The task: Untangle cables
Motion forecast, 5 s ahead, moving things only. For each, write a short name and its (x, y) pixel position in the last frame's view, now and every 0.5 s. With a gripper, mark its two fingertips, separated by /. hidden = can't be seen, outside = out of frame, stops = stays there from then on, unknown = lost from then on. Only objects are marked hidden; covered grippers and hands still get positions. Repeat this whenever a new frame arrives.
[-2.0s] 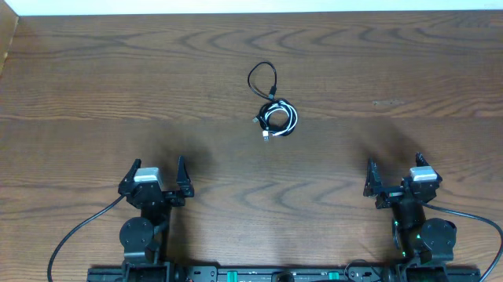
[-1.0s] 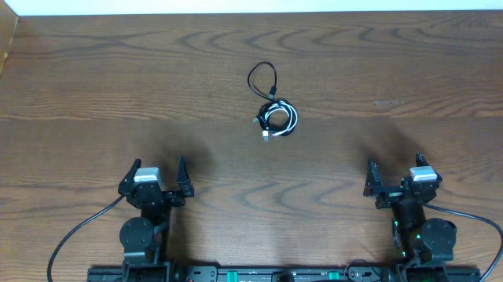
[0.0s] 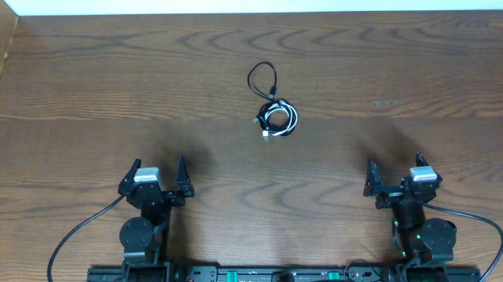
robot's left gripper: (142, 160)/(182, 157) (145, 151)/(184, 150) (109, 148)/(149, 161) (112, 131)/(162, 135) (172, 138)/(208, 128) (170, 147)/(211, 135) (179, 141)/(218, 128) (196, 134)/(233, 124) (206, 135)/(242, 127) (210, 134)/(246, 126) (214, 124)/(248, 115)

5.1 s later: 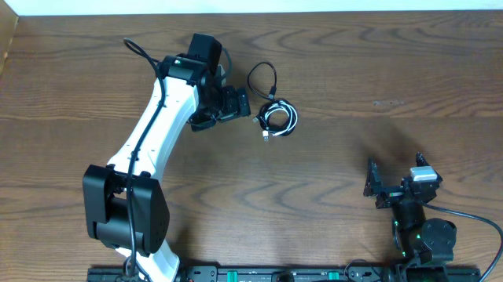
black cable: (272, 105) (272, 105) (272, 105) (272, 105) (272, 105) (272, 105) (272, 105) (266, 103) (243, 89) (244, 106) (256, 136)
white cable: (281, 120) (281, 120) (281, 120) (281, 120) (281, 120) (281, 120) (281, 120) (272, 117) (247, 99) (248, 127) (259, 167)
robot's left gripper: (214, 122)/(249, 112) (224, 119)/(257, 109) (240, 119)/(273, 111) (240, 108)/(273, 100) (237, 88)/(267, 82) (240, 83)/(266, 76) (249, 79)/(259, 76) (251, 79)/(253, 79) (244, 22)/(245, 21) outside (226, 5)/(227, 4)

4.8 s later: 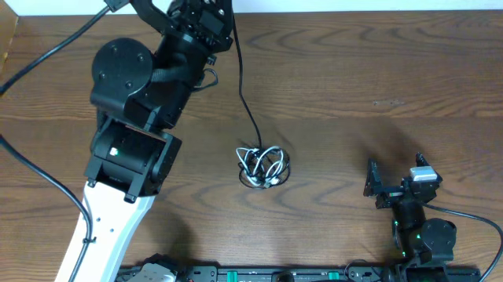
black cable: (257, 131) (255, 143) (260, 143) stops
robot's left gripper: outside (211, 28)/(231, 18) (178, 110)/(219, 99) (184, 150)/(225, 140) (188, 160)/(227, 151) (208, 161)/(245, 157) (221, 170)/(258, 169) (223, 171)/(259, 170) (227, 163)/(262, 162) (238, 161)/(262, 161) (247, 166)/(248, 166)

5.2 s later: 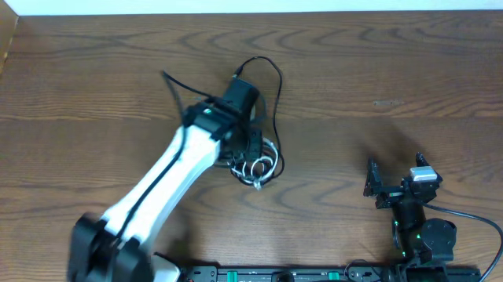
black cable: (261, 139) (273, 123) (232, 153) (237, 154) (258, 143) stops
white cable: (255, 164) (261, 128) (215, 150) (229, 143) (241, 135) (247, 131) (232, 144) (212, 162) (215, 172) stops
robot's left gripper: (251, 151)/(252, 151) (250, 80)/(252, 80) (209, 71)/(211, 72) (251, 32)/(253, 33) (234, 66)/(236, 66) (226, 67)/(230, 67) (154, 93)/(157, 92) (137, 105)/(157, 93) (205, 133)/(236, 124) (210, 157)/(235, 155) (222, 162)/(239, 161)

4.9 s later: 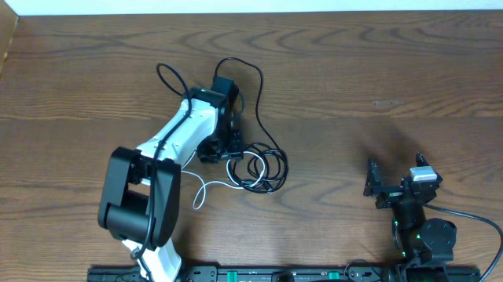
black cable: (256, 146) (256, 146) (256, 146) (248, 137) (246, 136) (249, 142) (251, 147) stops
white cable: (215, 173) (215, 173) (215, 173) (223, 158) (228, 154) (228, 163) (228, 169) stops
robot's left gripper: (218, 161)/(238, 160) (230, 162)/(235, 161) (229, 161)/(230, 161) (231, 132)/(233, 132) (243, 105)/(244, 105) (250, 106)/(255, 105) (231, 127)/(250, 124) (222, 155)/(252, 153) (214, 153)/(244, 157) (225, 150)/(249, 156) (229, 157)/(243, 160)

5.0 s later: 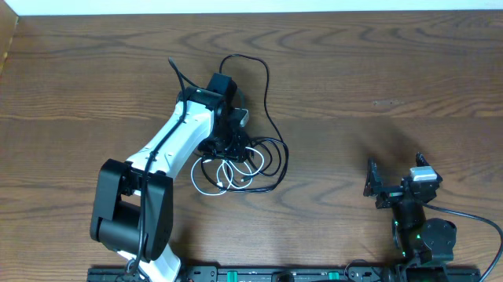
black cable: (251, 147) (251, 147) (251, 147) (251, 147) (255, 137) (265, 147) (263, 151) (257, 153) (253, 154) stops
white cable: (228, 170) (228, 169) (229, 168) (239, 157) (250, 124) (237, 109) (232, 107) (230, 108) (218, 105) (200, 98) (163, 109)
robot's left gripper: (229, 157)/(243, 160) (230, 154)/(244, 157) (236, 155)/(239, 155) (250, 140)/(252, 140) (260, 86)/(261, 87) (221, 64)/(222, 65) (221, 29)/(222, 29) (232, 53)/(234, 53) (213, 52)/(214, 51) (174, 34)/(175, 33) (101, 6)/(102, 5)

